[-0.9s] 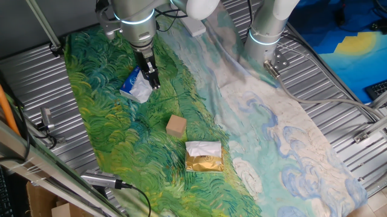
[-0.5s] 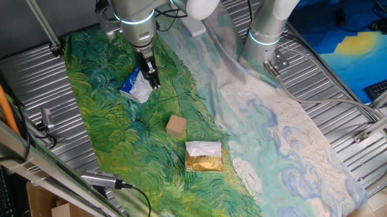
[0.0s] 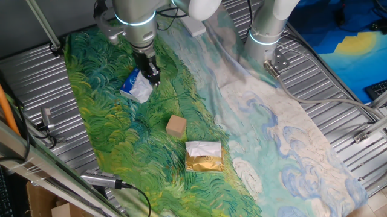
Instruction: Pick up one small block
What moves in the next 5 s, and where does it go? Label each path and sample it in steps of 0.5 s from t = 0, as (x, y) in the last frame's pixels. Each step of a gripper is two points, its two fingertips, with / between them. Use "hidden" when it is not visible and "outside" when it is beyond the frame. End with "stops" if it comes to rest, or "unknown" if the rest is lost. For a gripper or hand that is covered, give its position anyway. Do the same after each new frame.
gripper: (155, 84)/(145, 74) (150, 80)/(149, 80) (150, 82)/(150, 82) (153, 96)/(149, 94) (157, 99)/(146, 93) (159, 101)/(142, 91) (159, 101)/(142, 91) (158, 99)/(144, 94) (161, 98)/(142, 92) (177, 110)/(159, 102) (189, 127)/(172, 116)

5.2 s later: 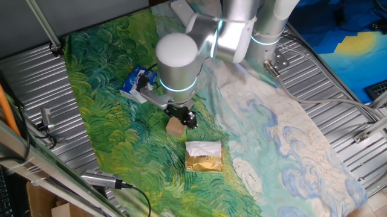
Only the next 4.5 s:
small wooden block: (176, 126) (176, 126) (176, 126) (176, 126) (175, 124) (172, 112) (171, 101) (170, 97) (171, 93) (173, 93)
gripper: (189, 127)/(172, 117) (188, 128)/(172, 117) (185, 128)/(168, 118) (183, 129)/(170, 121) (182, 128)/(169, 119) (179, 116)/(166, 106) (179, 104)/(166, 94) (178, 97)/(164, 87) (180, 94)/(166, 84) (182, 94)/(167, 83)

